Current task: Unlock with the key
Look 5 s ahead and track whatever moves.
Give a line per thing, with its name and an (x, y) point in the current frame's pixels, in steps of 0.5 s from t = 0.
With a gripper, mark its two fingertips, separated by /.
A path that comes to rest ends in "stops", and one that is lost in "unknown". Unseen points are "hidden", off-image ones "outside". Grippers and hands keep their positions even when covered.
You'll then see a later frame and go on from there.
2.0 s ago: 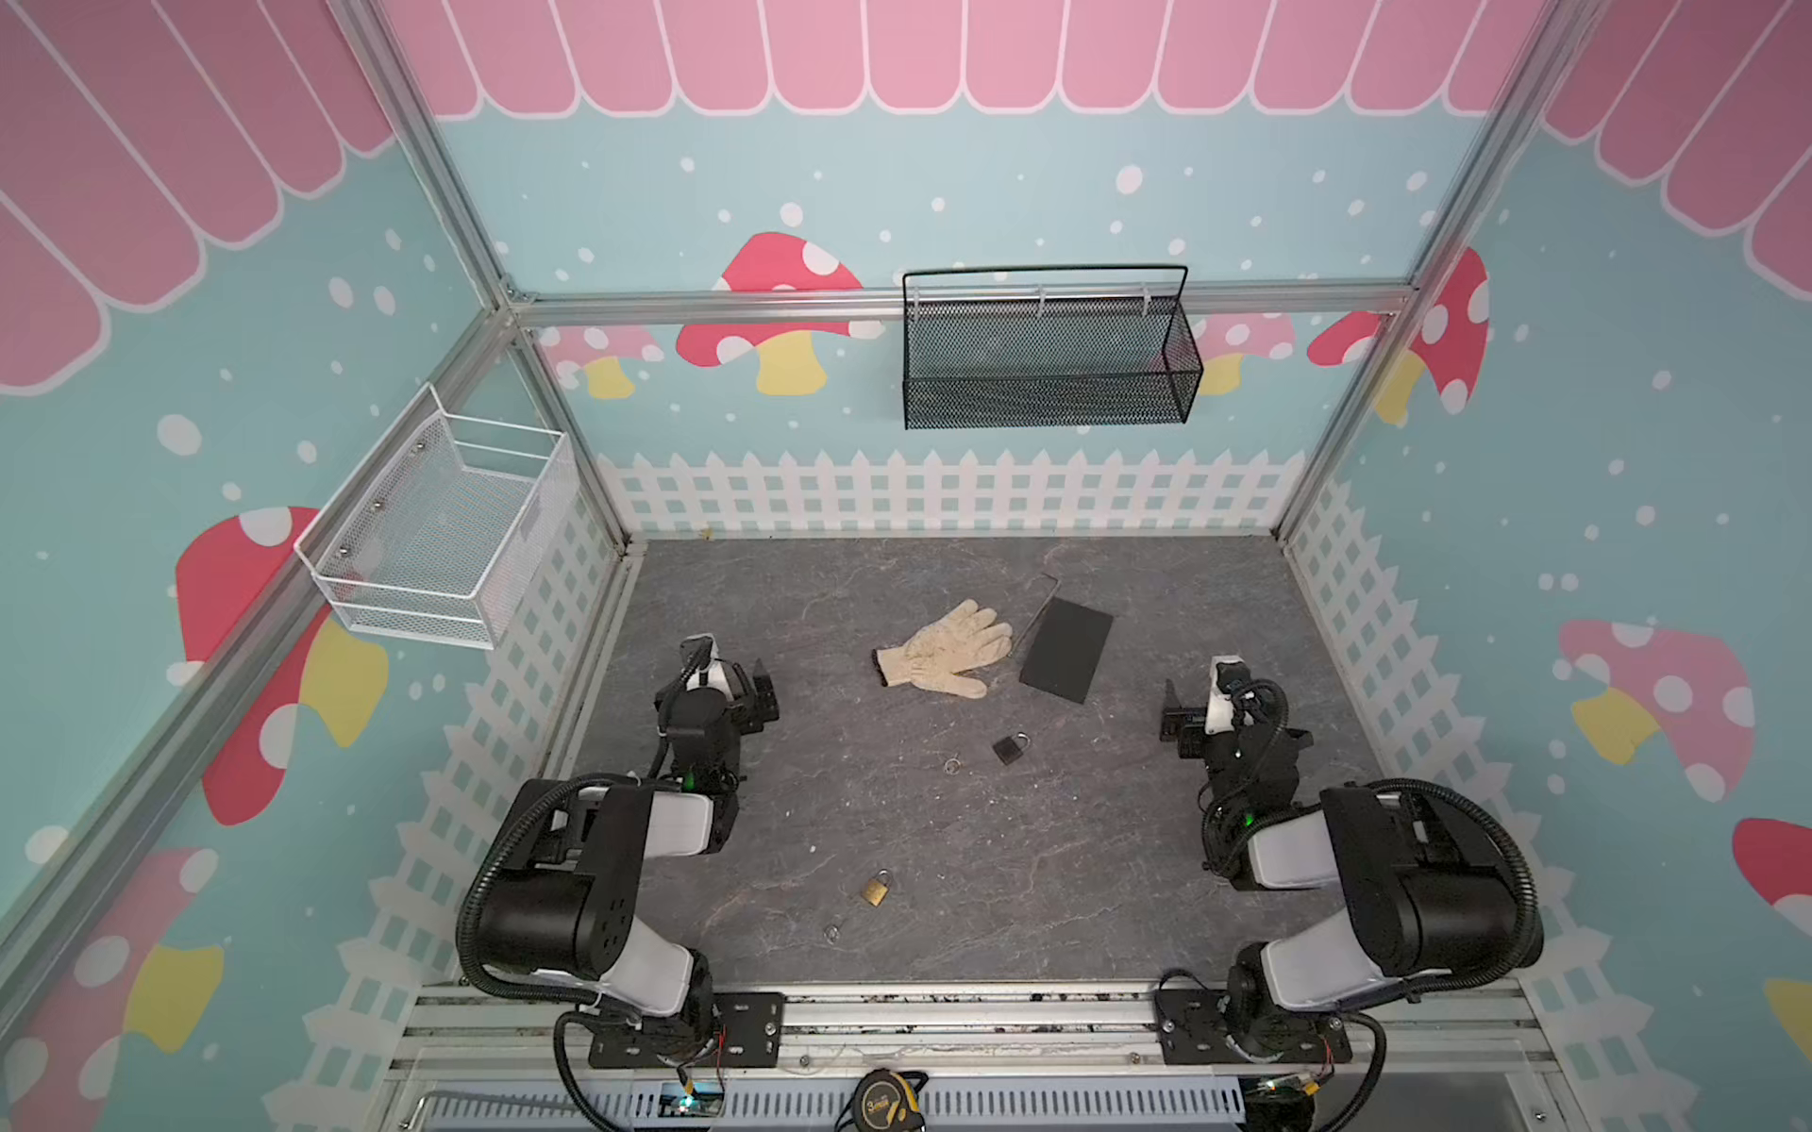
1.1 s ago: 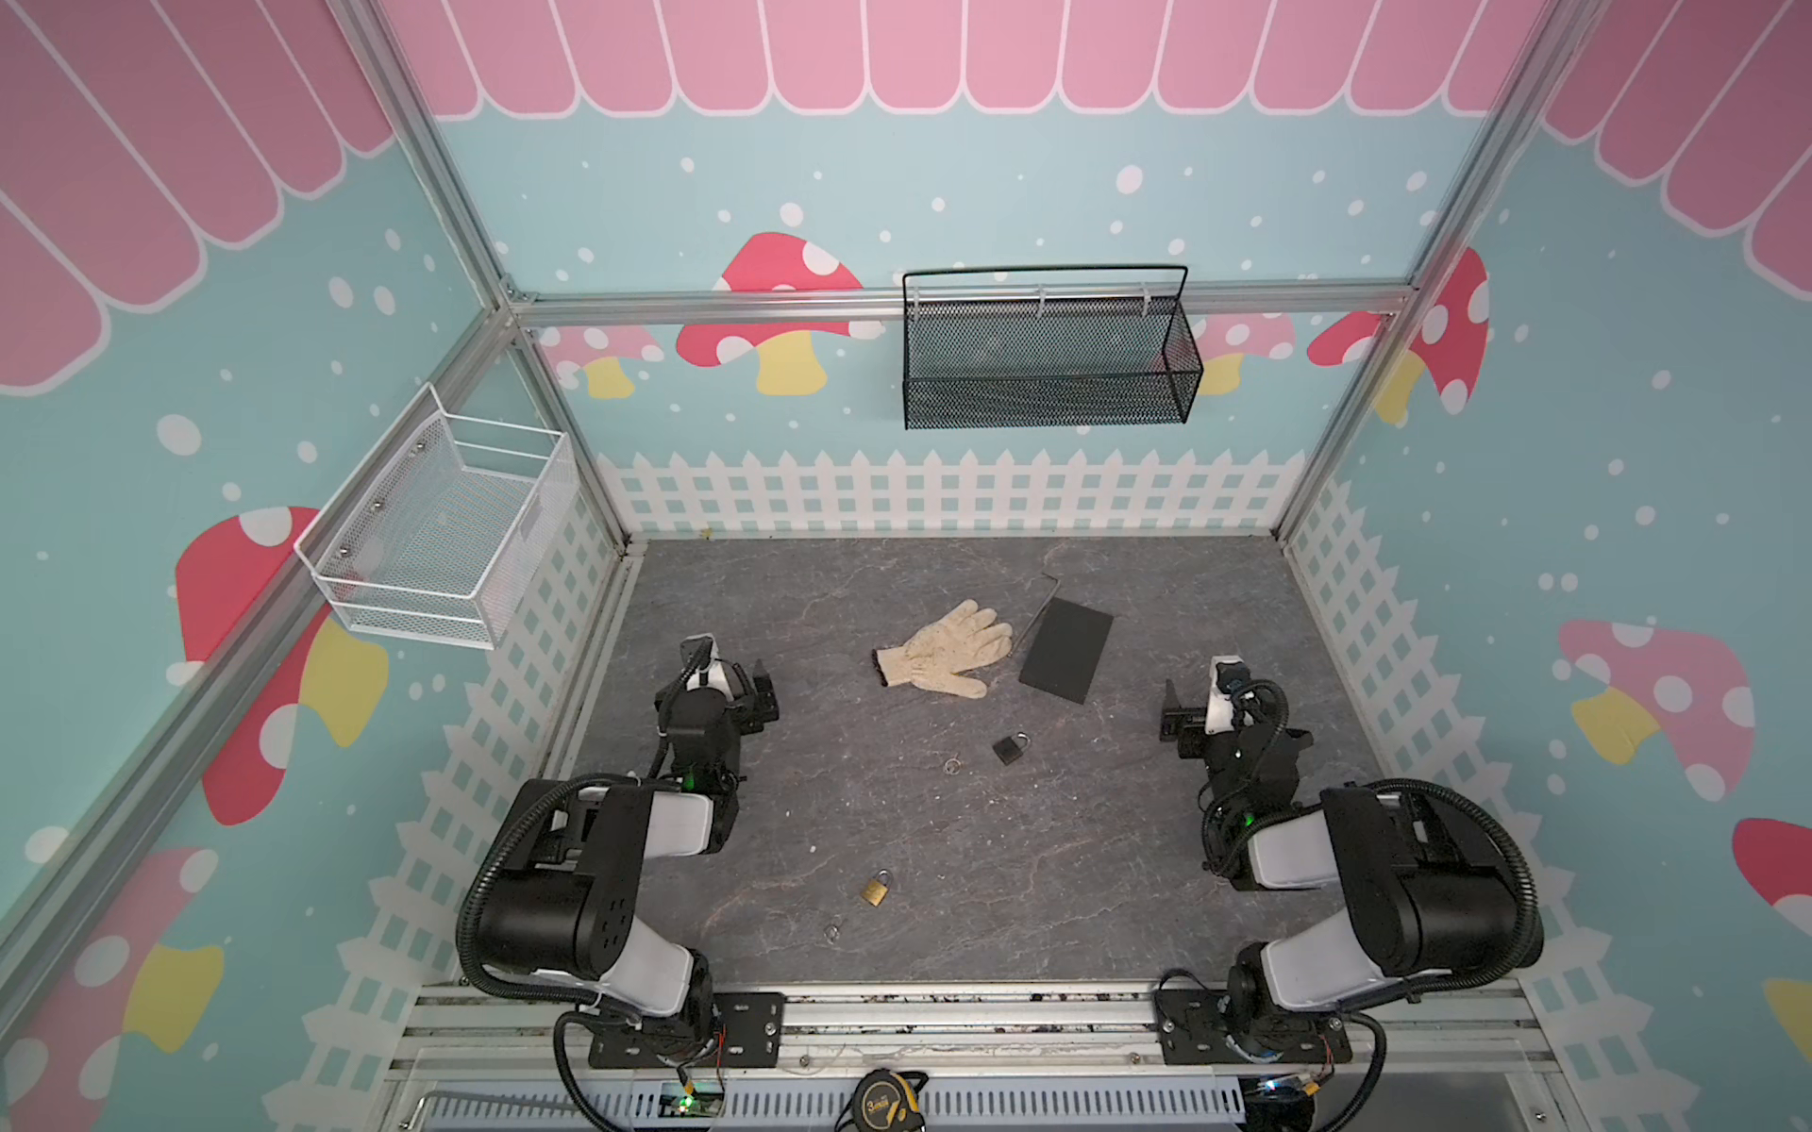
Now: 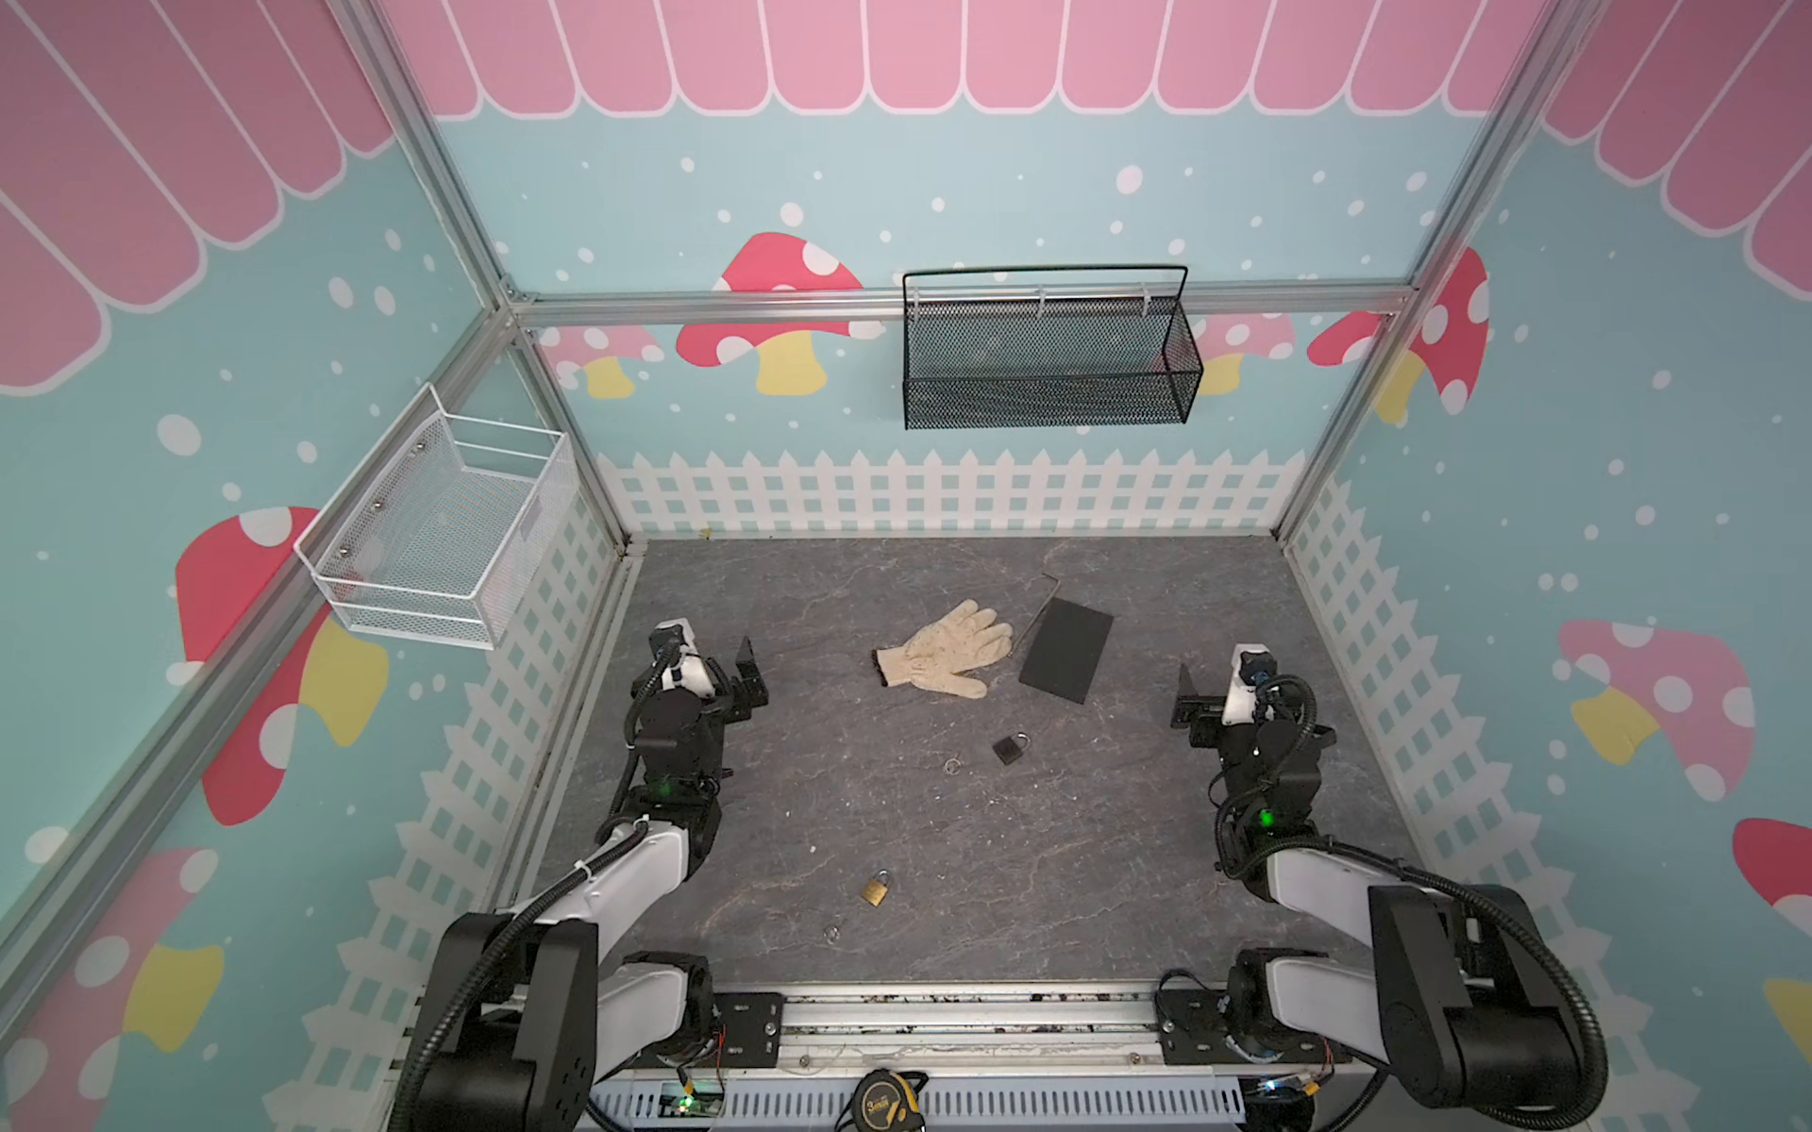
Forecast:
robot's left gripper: (672, 655)/(745, 641) (645, 681)/(706, 641) (673, 693)/(728, 651) (753, 716)/(812, 688) (789, 738)/(849, 712) (799, 749)/(857, 719) (805, 750)/(863, 718) (809, 752)/(866, 718) (816, 747)/(873, 715) stops
robot's right gripper: (1184, 666)/(1260, 668) (1195, 656)/(1260, 679) (1155, 656)/(1215, 674) (1036, 675)/(1096, 673) (949, 744)/(1001, 727) (931, 750)/(972, 733) (929, 756)/(965, 740) (936, 760)/(970, 744) (955, 778)/(986, 762) (945, 755)/(971, 743) (953, 769)/(968, 762)

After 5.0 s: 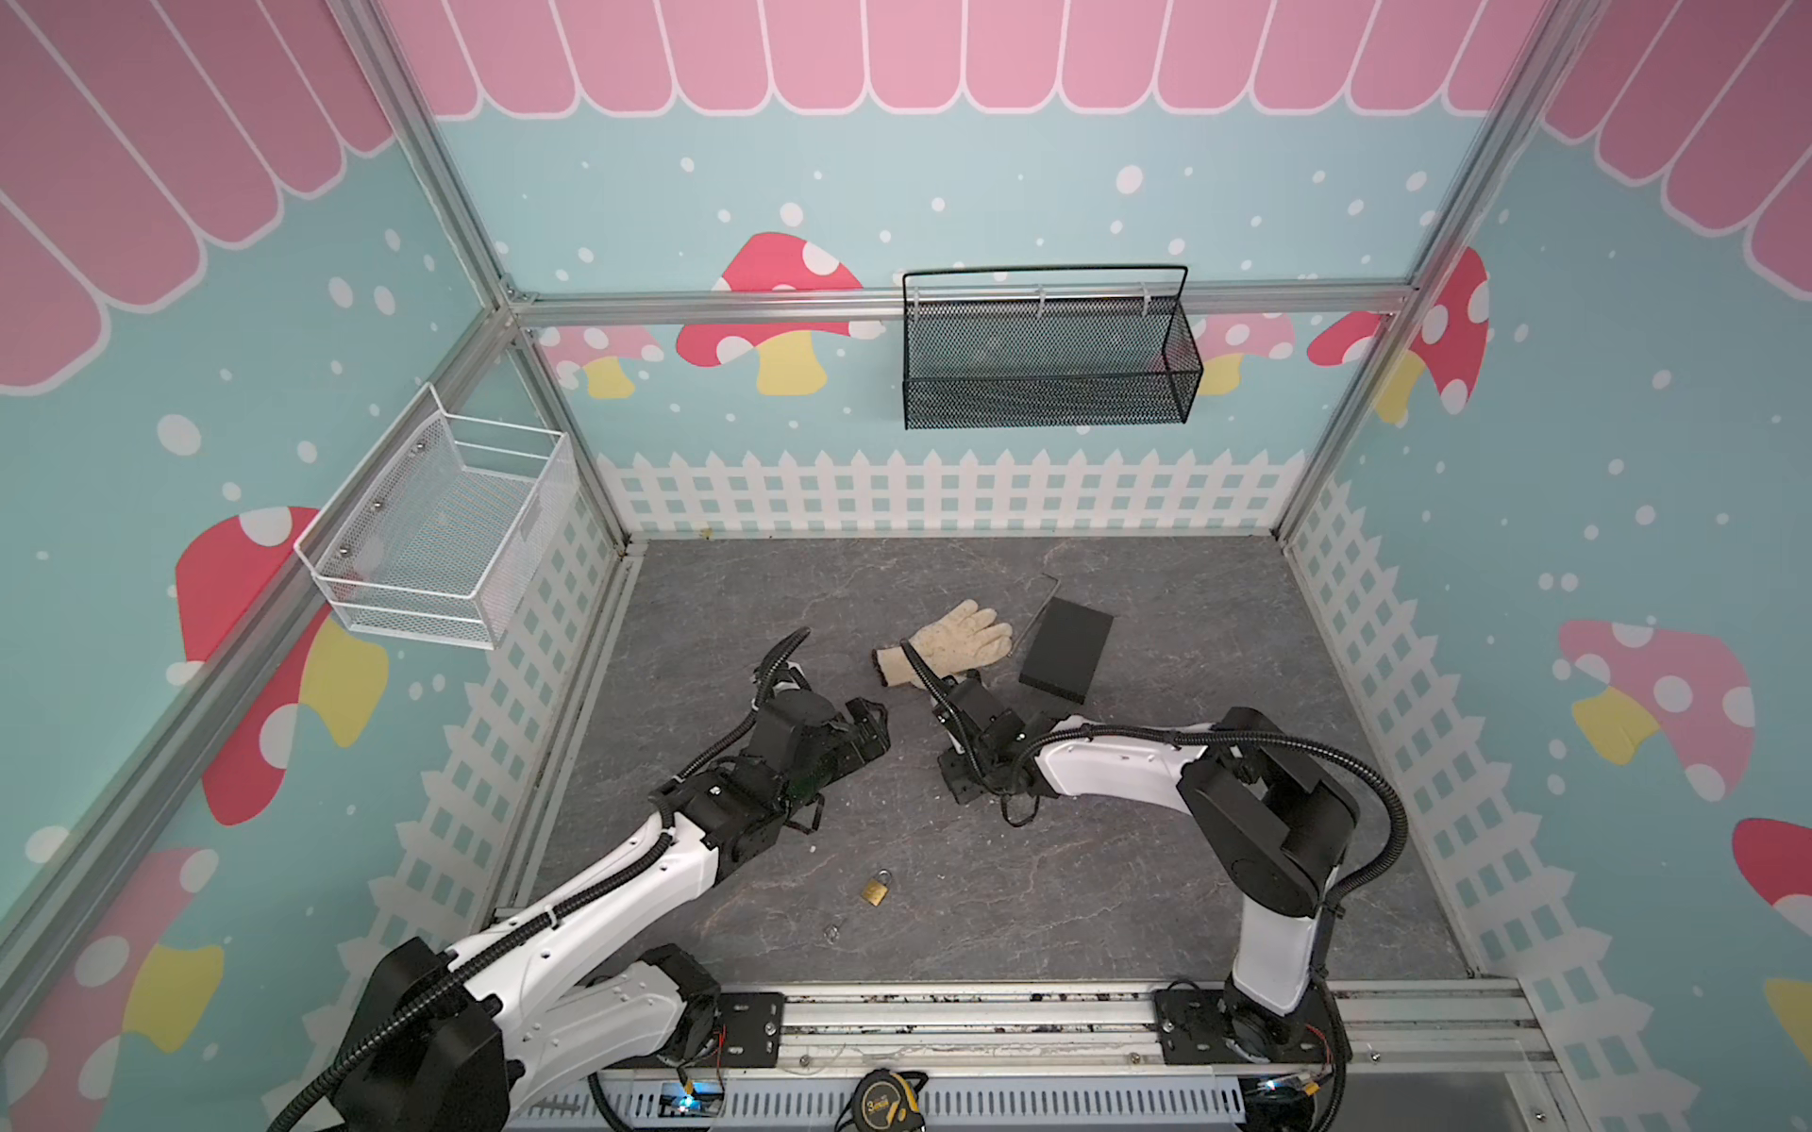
robot's left gripper: (824, 743)/(882, 711) (826, 743)/(884, 712) (827, 743)/(885, 712) (827, 743)/(885, 711) (829, 745)/(887, 713) (831, 746)/(889, 714) (832, 746)/(890, 714) (844, 740)/(898, 705) (893, 697)/(941, 688) (943, 667)/(976, 685) (988, 656)/(1012, 674)
robot's right gripper: (953, 769)/(968, 762) (971, 778)/(981, 772) (971, 774)/(984, 768) (970, 778)/(984, 772) (970, 780)/(985, 773) (975, 777)/(988, 771) (981, 772)/(985, 770) (985, 760)/(986, 759) (991, 681)/(992, 680) (995, 642)/(996, 642) (993, 642)/(994, 642)

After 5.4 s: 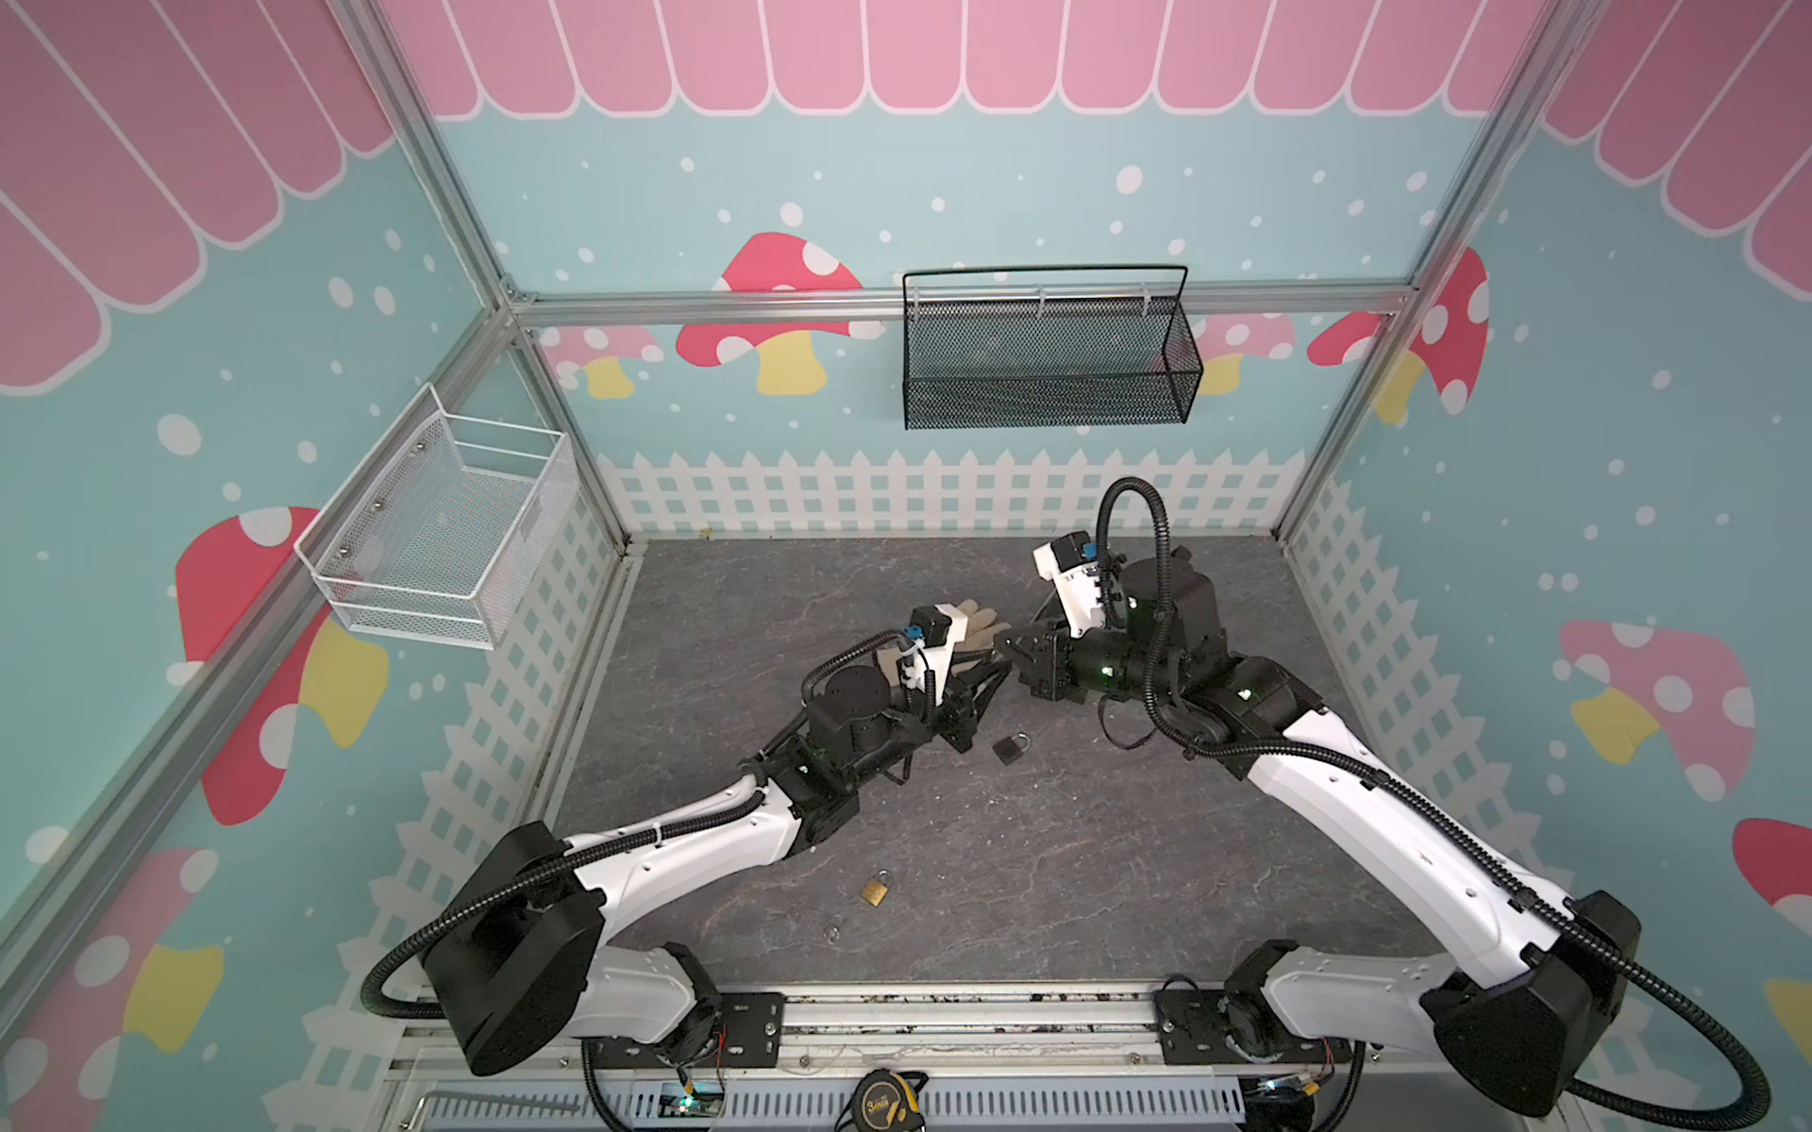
robot's left gripper: (998, 656)/(1010, 666) (1007, 664)/(1009, 666) (1013, 668)/(1014, 668) (998, 676)/(999, 677) (1005, 683)/(1005, 684) (1009, 683)/(1010, 683) (1009, 684)/(1010, 684) (1002, 673)/(1013, 691) (955, 643)/(983, 646) (981, 631)/(996, 623) (1000, 623)/(1006, 619)
robot's right gripper: (996, 639)/(998, 639) (998, 638)/(1000, 637) (1002, 634)/(1007, 633) (1008, 625)/(1023, 615) (997, 664)/(1008, 639) (991, 667)/(997, 650) (994, 662)/(996, 657) (1000, 654)/(1001, 651) (1021, 641)/(1022, 640) (1026, 616)/(1026, 616) (1016, 612)/(1016, 612)

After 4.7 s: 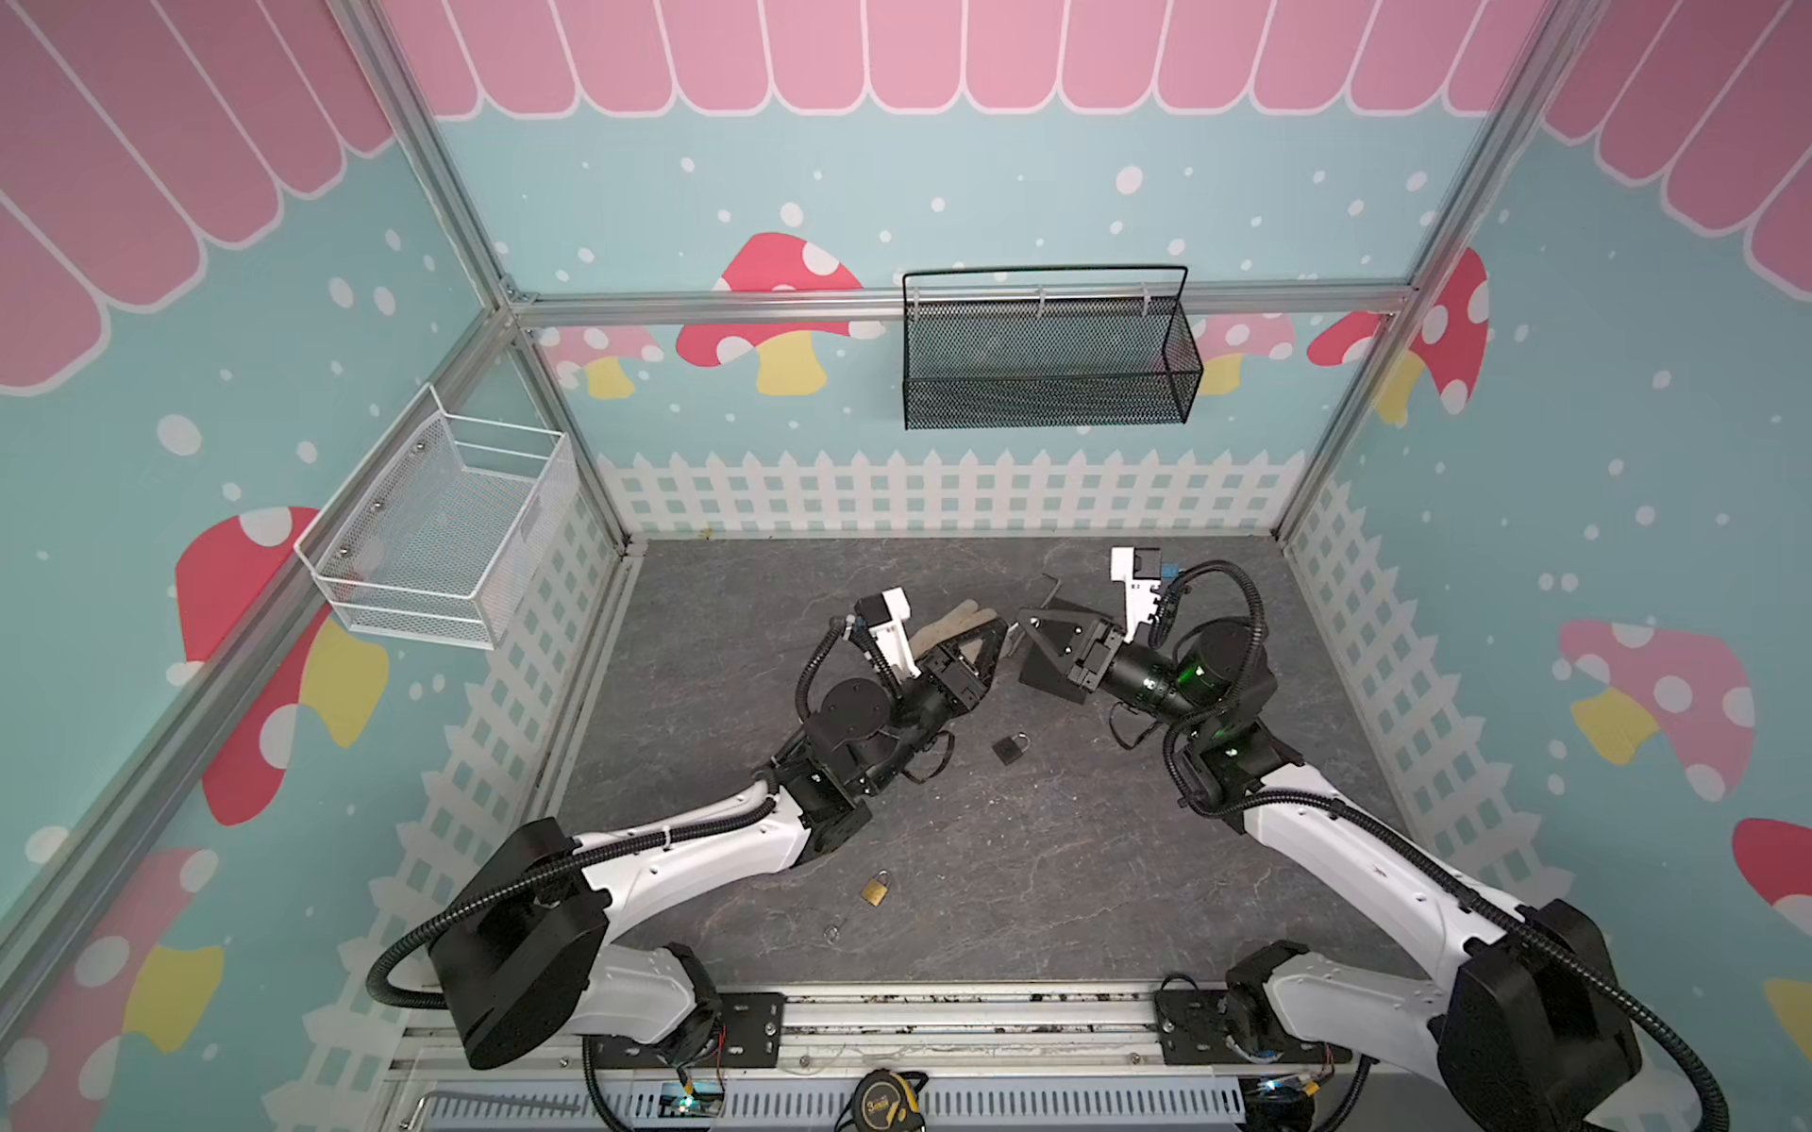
small silver key: (1016, 623) (1014, 619) (1014, 617) (1013, 615) (1006, 610) (999, 633) (1000, 645) stops
robot's right gripper: (1020, 612)/(1021, 613) (1013, 611)/(1014, 611) (1016, 607)/(1016, 607) (1017, 607)/(1017, 608) (1030, 589)/(1040, 585) (1031, 637)/(1037, 619) (1015, 665)/(1016, 648) (1006, 661)/(1004, 645) stops

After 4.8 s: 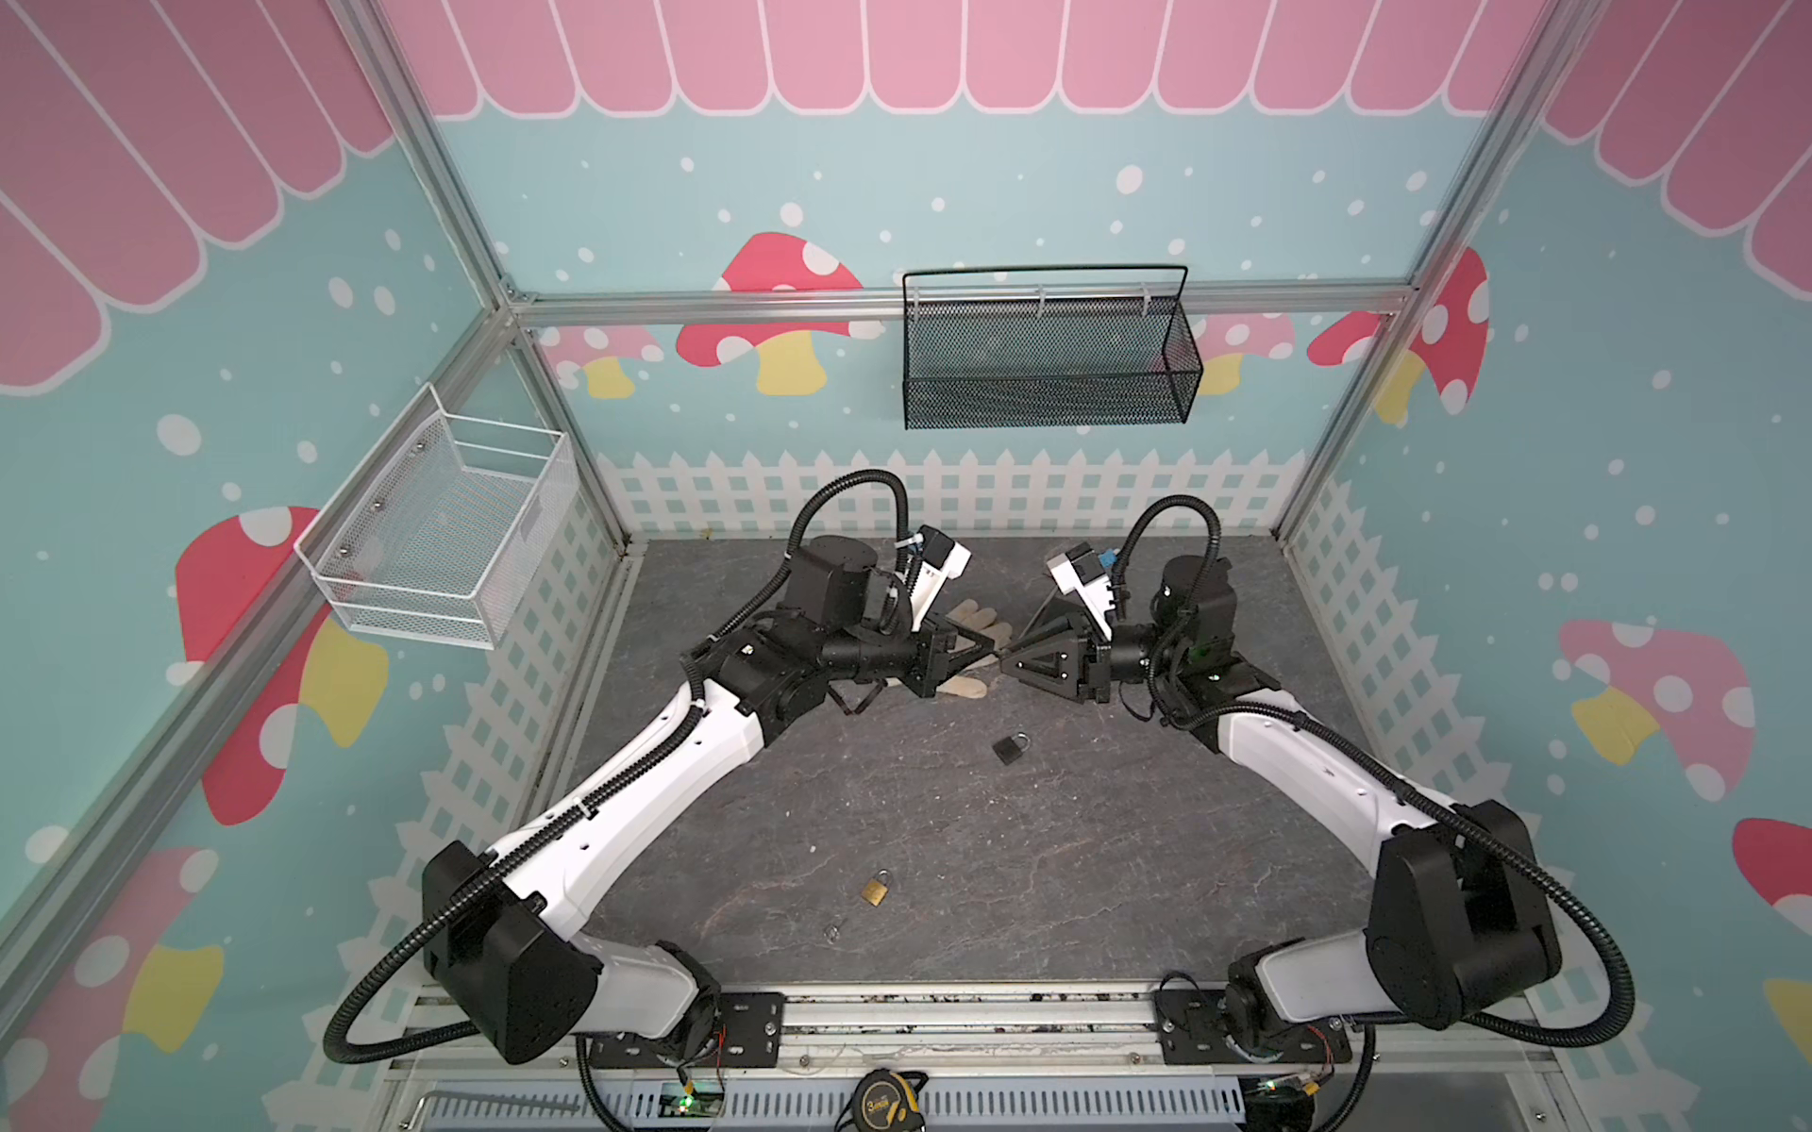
small silver key: (999, 654) (999, 657) (1002, 657) (1059, 657) (1098, 688) (1121, 696) stops
robot's left gripper: (990, 646)/(990, 646) (992, 648)/(992, 648) (981, 637)/(995, 646) (950, 636)/(996, 648) (1002, 717)/(1044, 739) (1004, 727)/(1045, 748) (1000, 738)/(1041, 751) (1003, 746)/(1037, 751) stops
robot's right gripper: (1002, 664)/(999, 656) (1002, 664)/(1000, 660) (1003, 660)/(1003, 659) (1059, 645)/(1060, 645) (1106, 697)/(1107, 697) (1128, 706)/(1130, 706) stops

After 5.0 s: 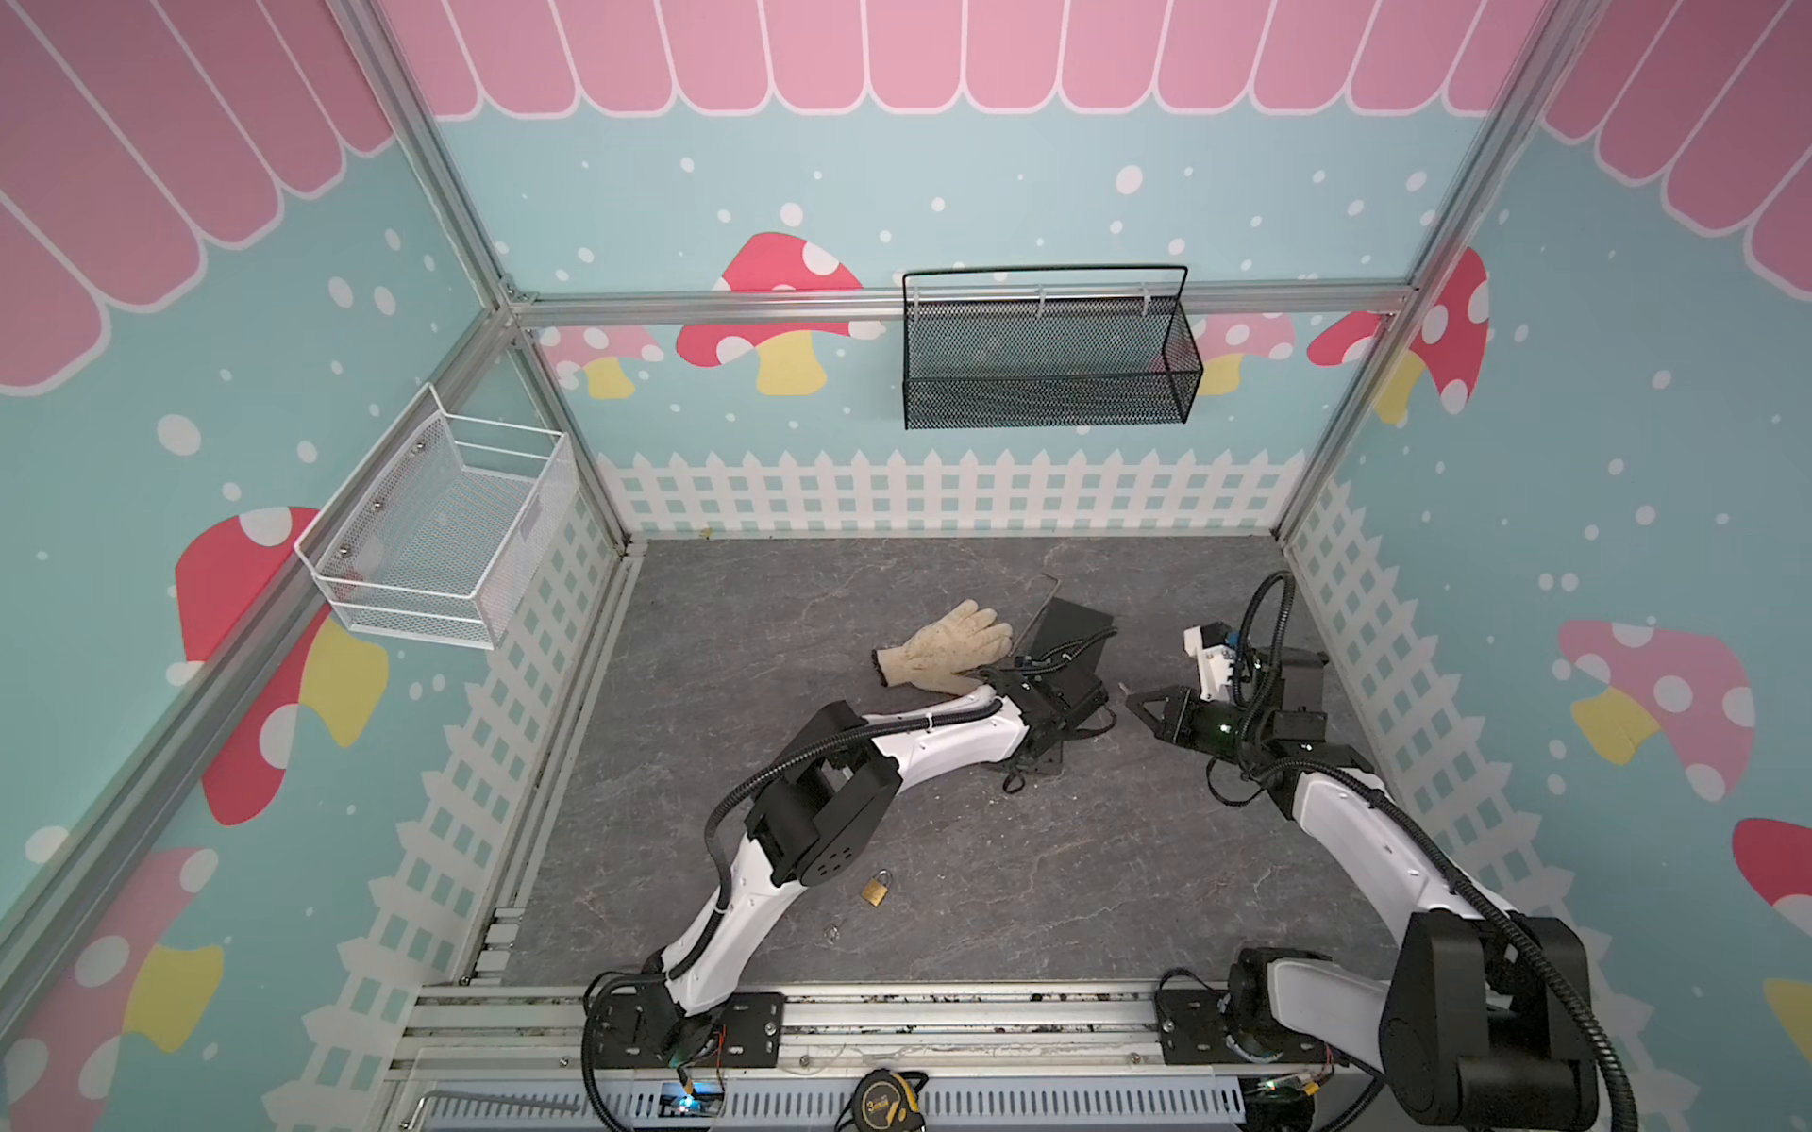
small silver key: (1121, 691) (1119, 693) (1118, 697) (1083, 715) (1039, 732) (1005, 737) (978, 738) stops
robot's left gripper: (1004, 753)/(1029, 755) (1010, 748)/(1023, 750) (1000, 750)/(1013, 751) (977, 736)/(992, 731) (955, 716)/(967, 707) (950, 718)/(963, 709) (946, 711)/(959, 703) (951, 711)/(964, 702) stops
robot's right gripper: (1129, 701)/(1130, 701) (1128, 702)/(1129, 702) (1127, 704)/(1128, 705) (1102, 715)/(1103, 715) (1038, 760)/(1039, 760) (1008, 757)/(1010, 757) (981, 747)/(982, 748) stops

